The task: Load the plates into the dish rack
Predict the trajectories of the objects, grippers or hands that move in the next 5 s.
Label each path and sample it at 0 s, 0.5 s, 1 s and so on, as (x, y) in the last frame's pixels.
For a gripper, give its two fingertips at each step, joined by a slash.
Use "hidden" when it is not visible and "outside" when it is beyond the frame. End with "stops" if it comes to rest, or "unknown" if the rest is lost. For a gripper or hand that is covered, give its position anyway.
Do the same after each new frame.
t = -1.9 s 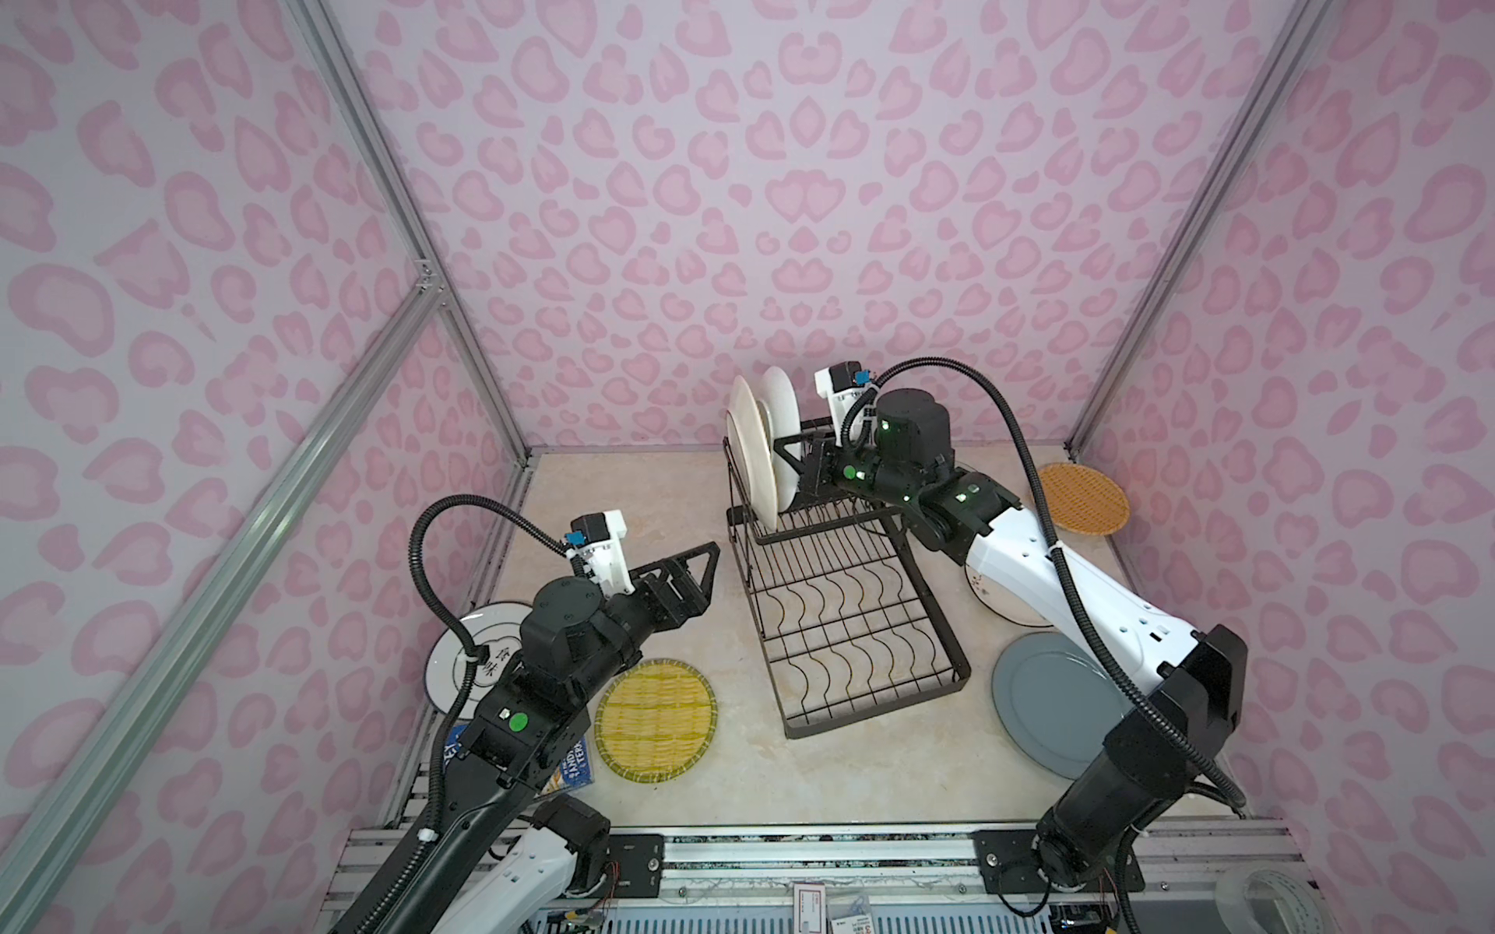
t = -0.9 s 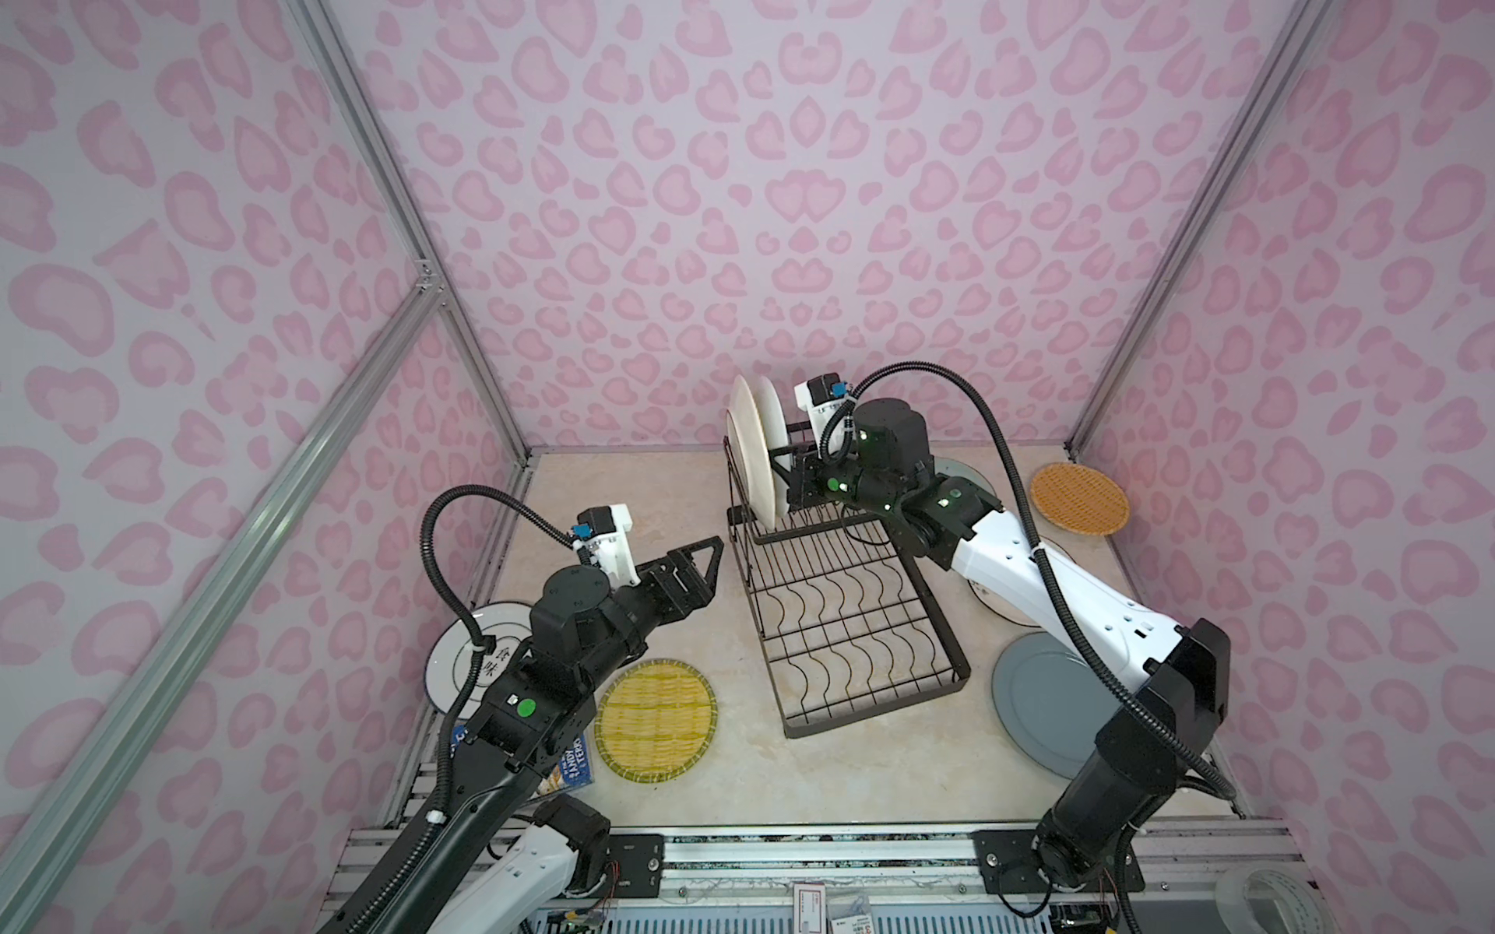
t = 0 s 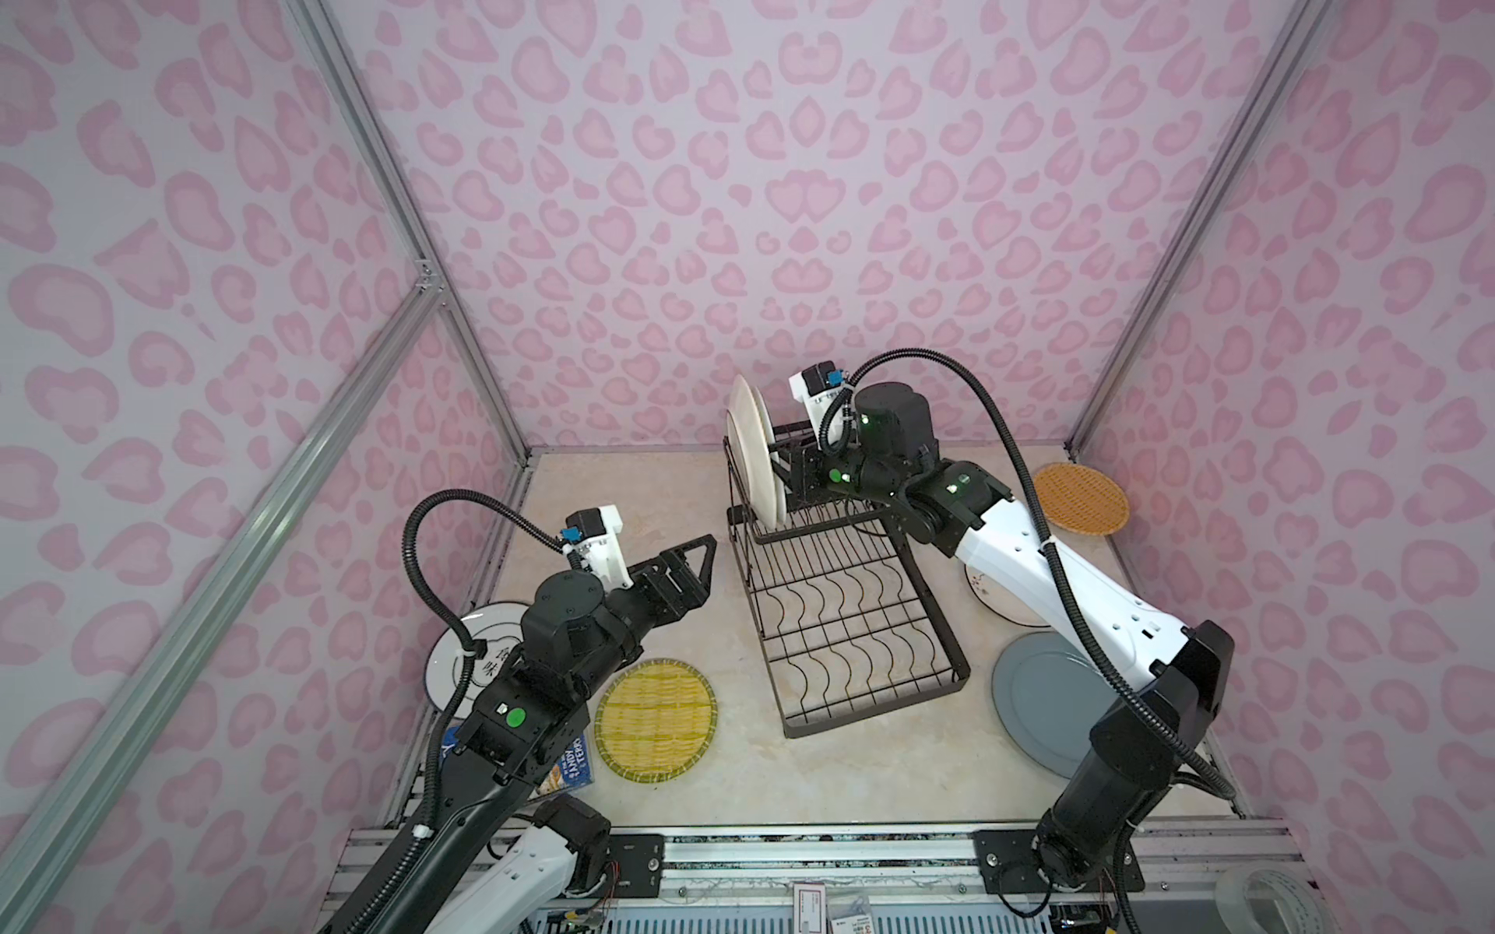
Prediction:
black wire dish rack: (841, 572) (841, 572) (841, 572) (840, 572) (829, 569) (812, 562) (802, 556) stops
cream plate: (750, 455) (750, 455) (750, 455) (749, 455) (738, 452) (718, 444) (710, 431) stops
white plate: (762, 455) (762, 455) (762, 455) (761, 455) (751, 454) (732, 446) (726, 434) stops
robot's left gripper: (666, 558)/(712, 540) (658, 584)/(711, 564) (723, 637)/(780, 624) (740, 644)/(789, 628) (742, 638)/(764, 629) (717, 613)/(732, 606) (707, 588)/(731, 579) (672, 606)/(712, 589) (604, 716)/(654, 675) (601, 759)/(644, 707) (601, 772)/(642, 716)
robot's right gripper: (761, 452)/(774, 447) (809, 439)/(837, 430) (941, 559)/(982, 564) (927, 620)/(966, 631) (906, 633)/(942, 644) (871, 629)/(904, 642) (857, 601)/(888, 615) (864, 588)/(899, 600) (845, 612)/(892, 609) (832, 629)/(880, 619) (831, 630)/(877, 619)

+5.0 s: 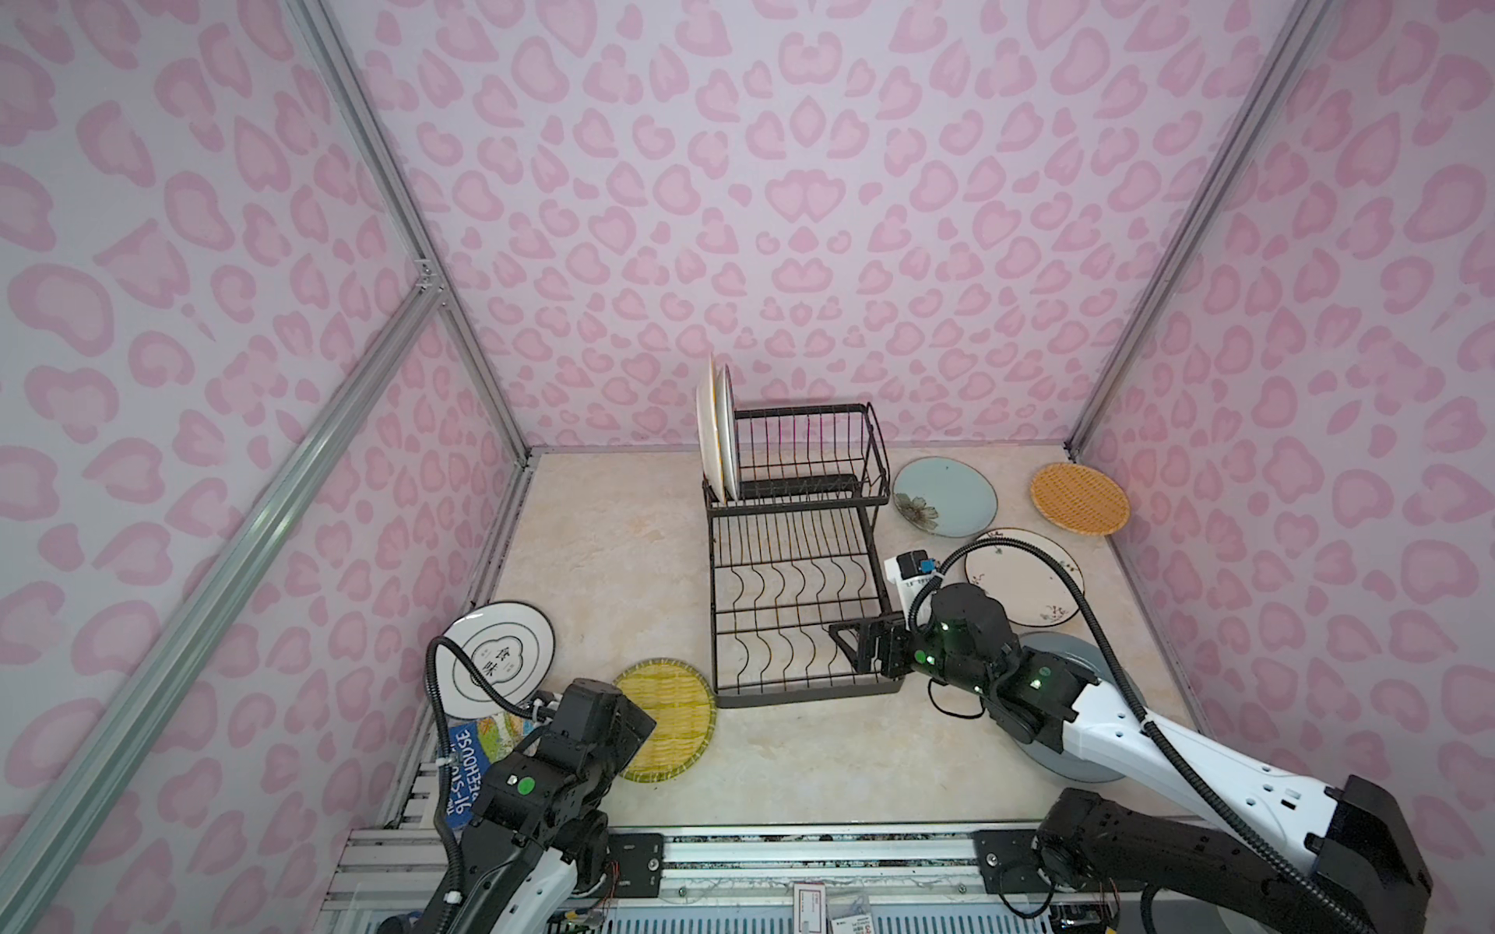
yellow woven-pattern plate: (654, 719) (654, 719) (656, 698) (659, 684) (646, 673) (631, 652) (644, 613) (660, 607) stops
robot's left gripper: (601, 772)/(642, 716) (615, 767)/(651, 717) (629, 754)/(648, 724) (634, 736)/(640, 724) (620, 713)/(624, 707) (591, 672)/(594, 667) (608, 629)/(612, 623) (623, 629)/(627, 623) stops
robot's right gripper: (831, 630)/(877, 619) (830, 629)/(876, 619) (836, 633)/(881, 622) (838, 630)/(882, 619) (838, 630)/(881, 618) (830, 630)/(875, 609) (795, 658)/(834, 604) (709, 697)/(730, 629) (661, 680)/(679, 625) (658, 658)/(673, 618) (663, 653)/(668, 640)

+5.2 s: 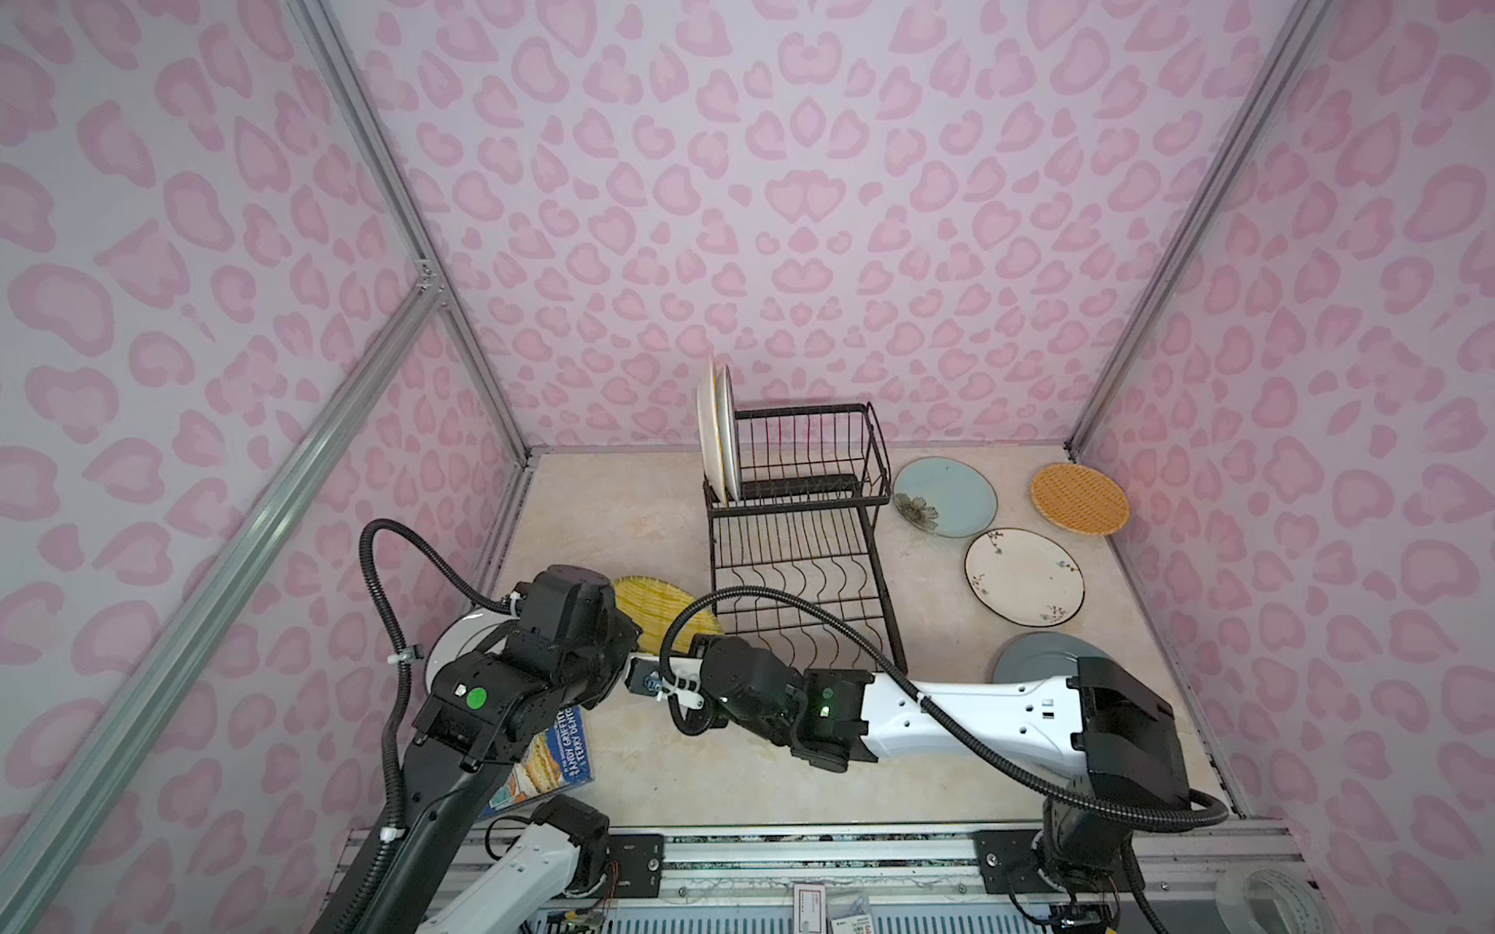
yellow woven-pattern plate: (661, 619) (687, 607) (742, 581) (798, 555) (842, 539) (902, 490) (876, 445) (833, 432) (792, 426) (750, 420) (750, 424)
robot's left gripper: (628, 637)/(632, 631) (618, 638)/(645, 596) (594, 591)/(643, 557) (619, 593)/(676, 582) (652, 594)/(706, 597) (676, 605)/(724, 616) (654, 618)/(704, 636) (622, 634)/(677, 655) (609, 632)/(666, 650) stops
robot's right gripper: (666, 656)/(666, 653) (693, 649)/(694, 645) (745, 624)/(748, 620) (809, 600)/(812, 597) (853, 585)/(856, 582) (909, 523)/(913, 522) (886, 456)/(890, 454) (800, 411)/(804, 410) (752, 406)/(756, 405) stops

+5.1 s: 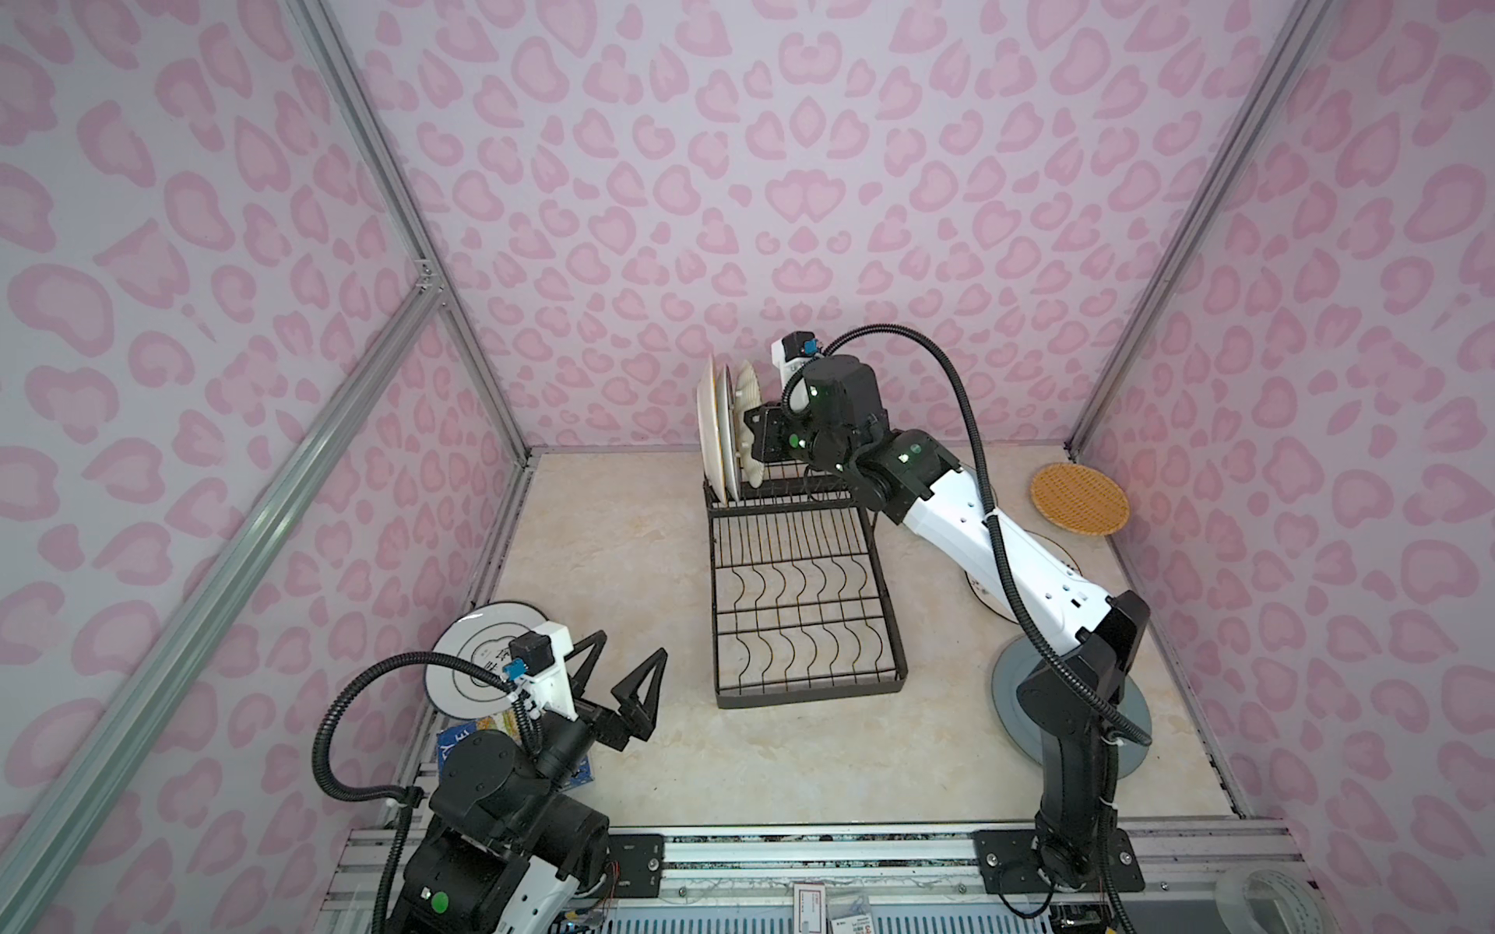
robot's left gripper: (607, 633)/(664, 651) (607, 633)/(664, 651) (605, 634)/(663, 652) (604, 634)/(662, 652) (604, 634)/(662, 652) (604, 634)/(661, 652) (601, 634)/(659, 651) (592, 635)/(652, 642) (574, 649)/(639, 630) (544, 658)/(597, 624) (510, 660)/(556, 614)
robot's right gripper: (749, 414)/(752, 414) (749, 417)/(752, 417) (751, 422)/(754, 422) (747, 427)/(754, 426) (736, 426)/(749, 425) (732, 421)/(751, 420) (750, 414)/(779, 413) (822, 487)/(866, 476) (857, 586)/(911, 564) (854, 632)/(902, 608) (853, 642)/(899, 616)

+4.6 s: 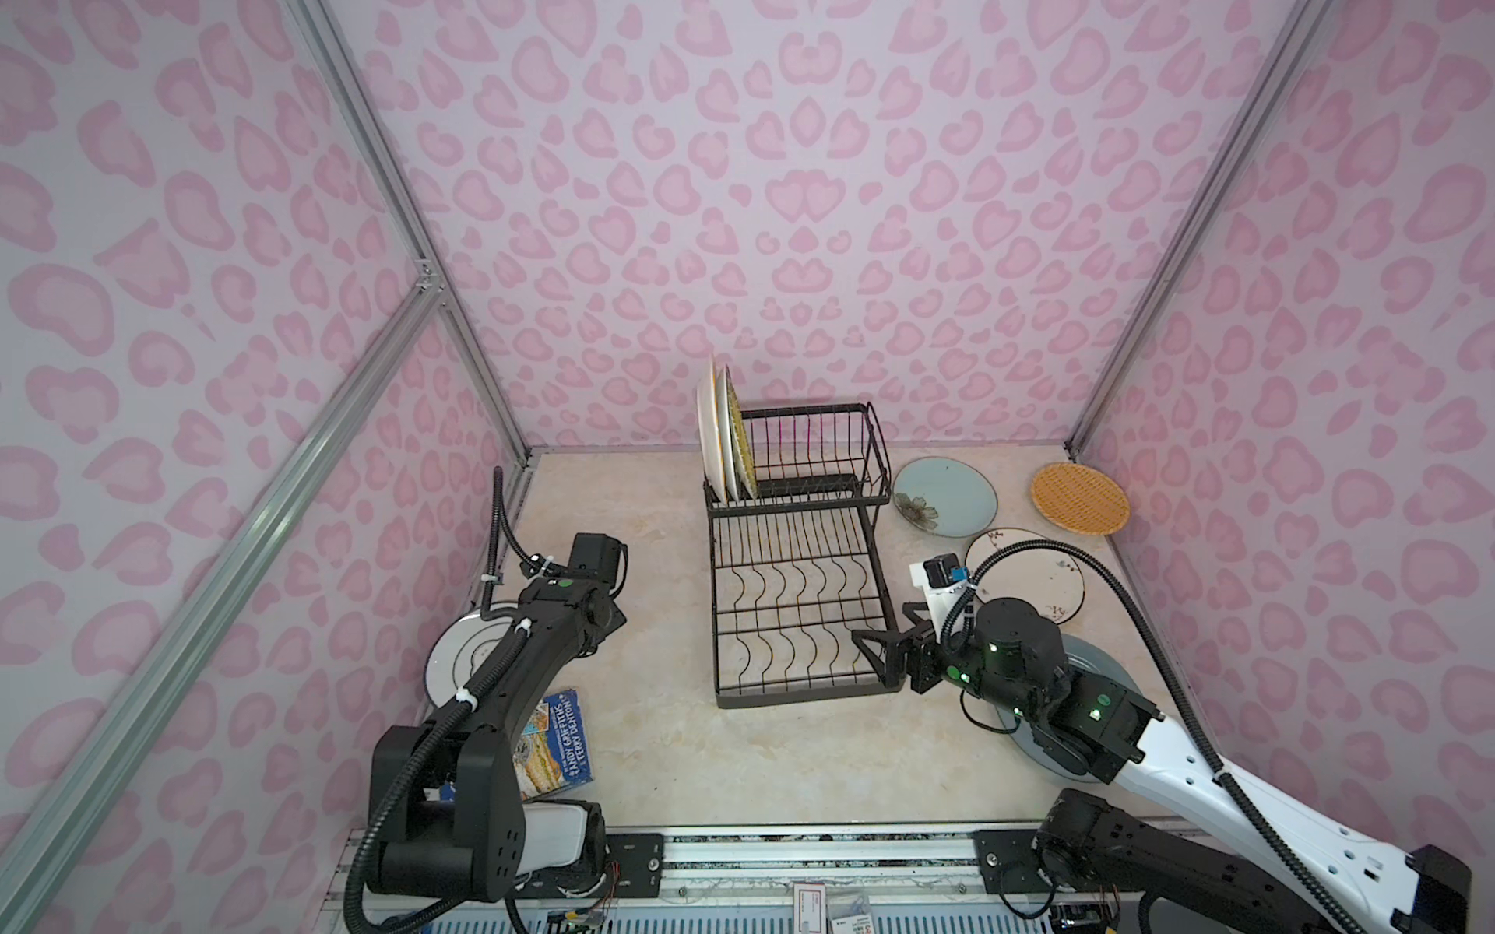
white plate with dark rim and characters: (491, 658) (491, 658) (491, 658) (491, 658) (491, 658) (495, 654) (515, 641) (547, 621) stops
robot's left gripper: (544, 653)/(592, 621) (501, 663)/(546, 615) (457, 673)/(506, 624) (474, 673)/(525, 629) (506, 656)/(551, 615) (532, 642)/(575, 604) (553, 623)/(594, 588) (594, 604)/(632, 572) (601, 602)/(638, 570) (602, 601)/(639, 569) (569, 592)/(607, 554)
robot's right gripper: (855, 633)/(902, 609) (851, 643)/(896, 617) (826, 659)/(869, 629) (832, 659)/(875, 629) (838, 661)/(881, 632) (841, 663)/(885, 636) (846, 661)/(890, 635) (846, 661)/(891, 636) (848, 661)/(892, 636) (839, 668)/(883, 641) (826, 677)/(871, 646)

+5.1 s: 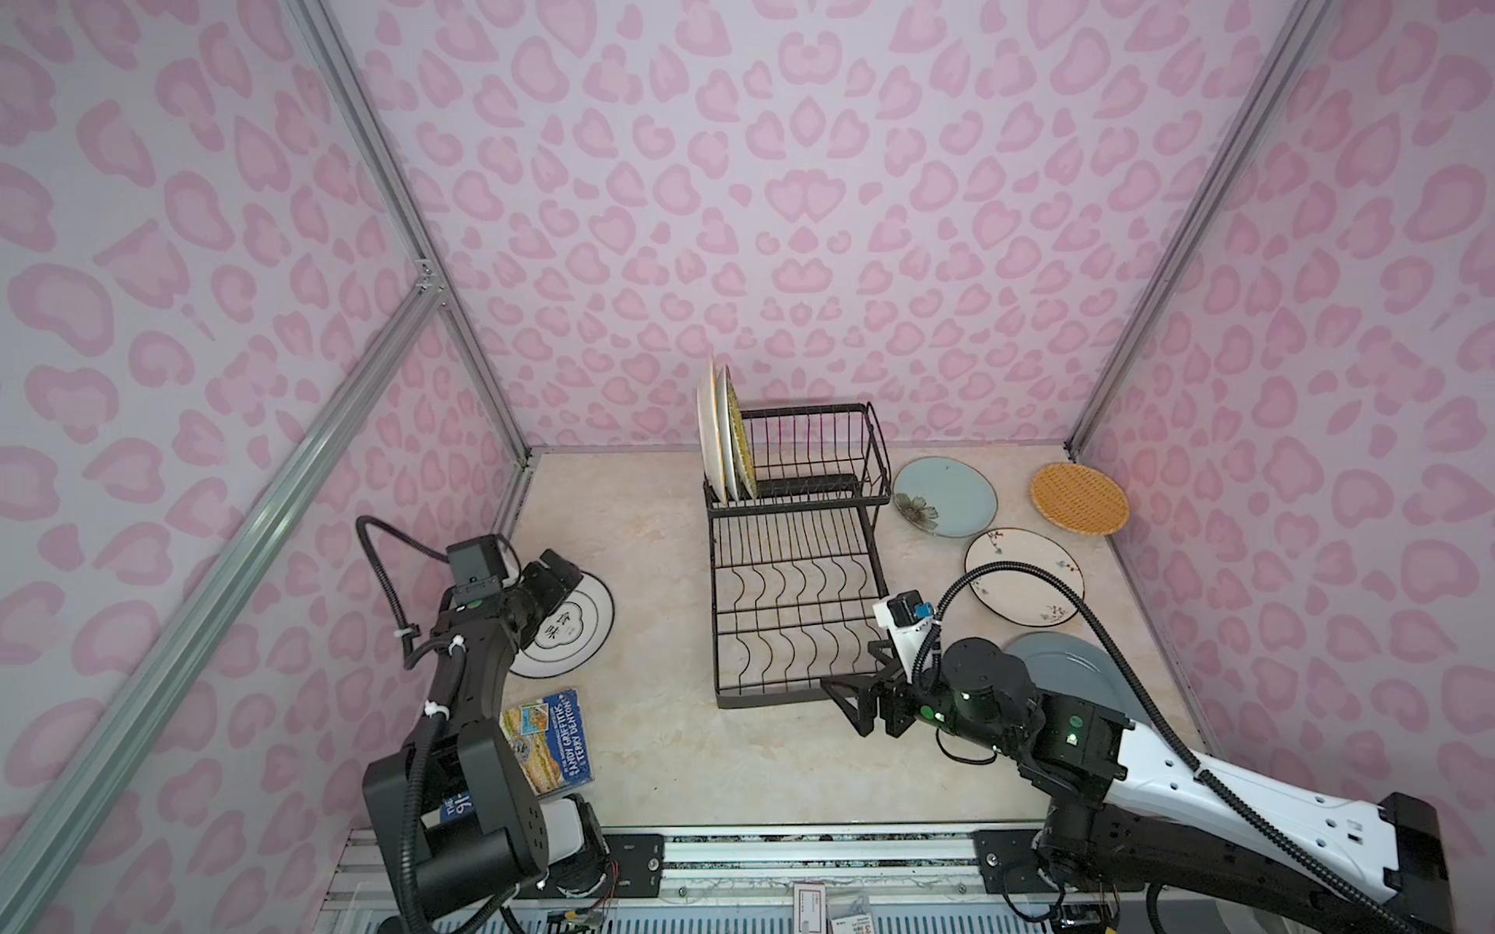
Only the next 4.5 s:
white plate with dark rim and characters: (554, 623) (554, 623) (554, 623) (556, 621) (569, 603) (588, 578) (606, 581) (625, 605) (655, 619) (684, 619)
robot's left gripper: (539, 614)/(575, 569) (495, 690)/(514, 640) (500, 676)/(516, 634) (511, 660)/(521, 628) (526, 644)/(529, 635) (536, 602)/(537, 598) (567, 610)/(569, 607) (571, 641)/(574, 637) (598, 651)/(600, 647) (645, 629)/(648, 626)
robot's right gripper: (823, 681)/(867, 649) (800, 696)/(843, 657) (798, 696)/(841, 656) (797, 698)/(840, 658) (800, 698)/(843, 658) (805, 697)/(850, 657) (803, 704)/(844, 644) (749, 717)/(775, 640) (704, 711)/(719, 635) (703, 697)/(716, 633)

